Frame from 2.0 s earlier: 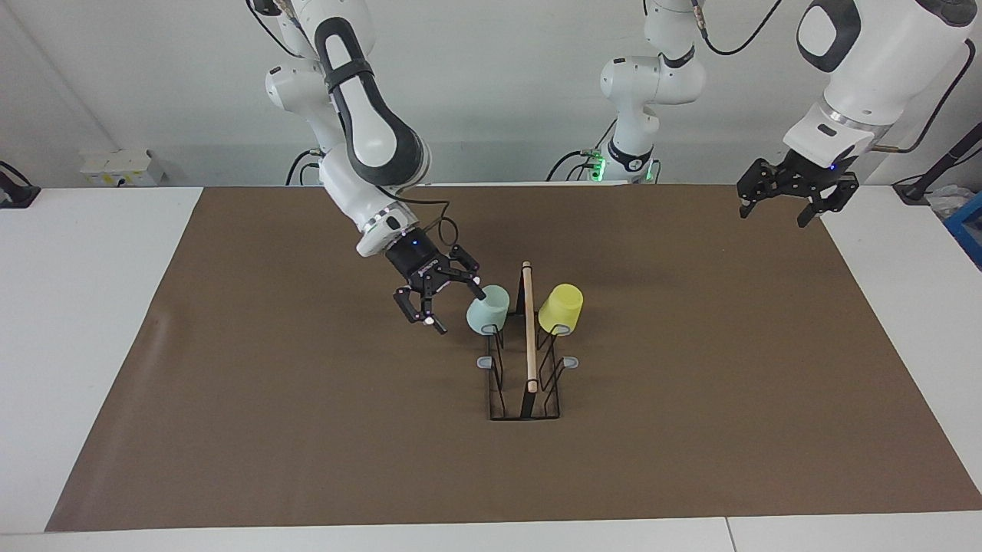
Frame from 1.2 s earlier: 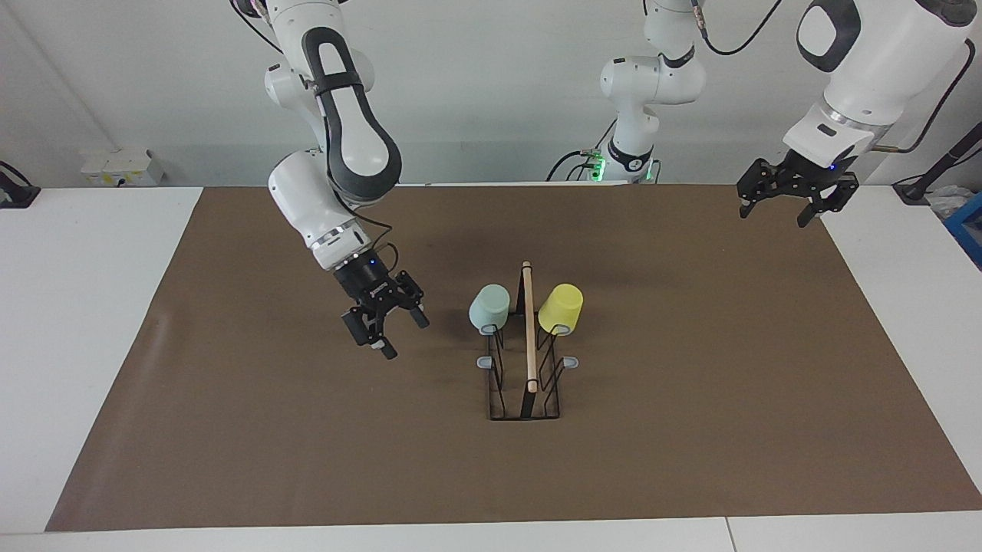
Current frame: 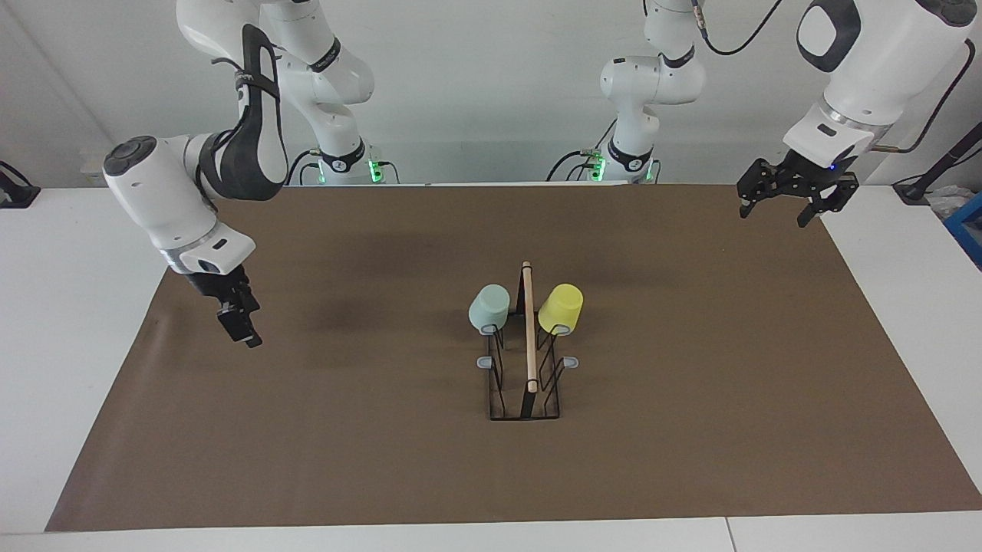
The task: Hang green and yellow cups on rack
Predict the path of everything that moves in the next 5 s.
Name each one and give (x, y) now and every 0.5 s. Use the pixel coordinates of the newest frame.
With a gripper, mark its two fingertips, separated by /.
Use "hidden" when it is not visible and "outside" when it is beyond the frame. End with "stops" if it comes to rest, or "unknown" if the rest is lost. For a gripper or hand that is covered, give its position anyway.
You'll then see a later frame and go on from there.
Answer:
robot's right gripper: (257, 344)/(255, 312) (235, 321)/(238, 285) (232, 286)/(254, 247) (240, 275)/(278, 243) (241, 260)/(289, 242) (226, 237)/(278, 229) (218, 206)/(271, 200) (221, 188)/(274, 183) (218, 188)/(271, 182) (215, 188)/(268, 183) (207, 190)/(260, 186)

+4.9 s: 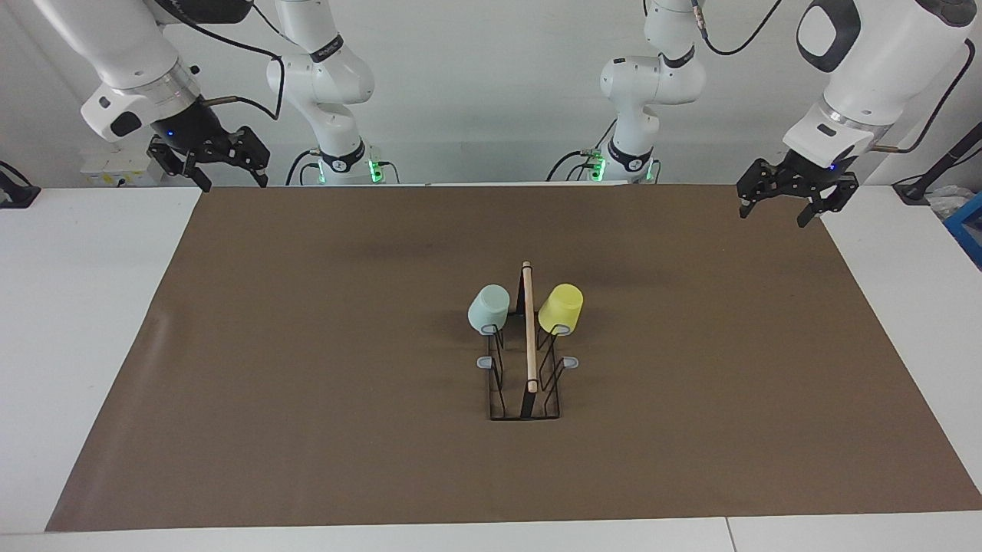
robot's right gripper: (210, 188)/(263, 184) (202, 192)/(256, 188) (188, 188)/(242, 185) (185, 192)/(240, 187) (184, 196)/(240, 191) (187, 197)/(242, 193) (185, 199)/(241, 193) (182, 200)/(239, 194) (187, 200)/(244, 193) (214, 200)/(273, 191) (224, 200)/(283, 190)

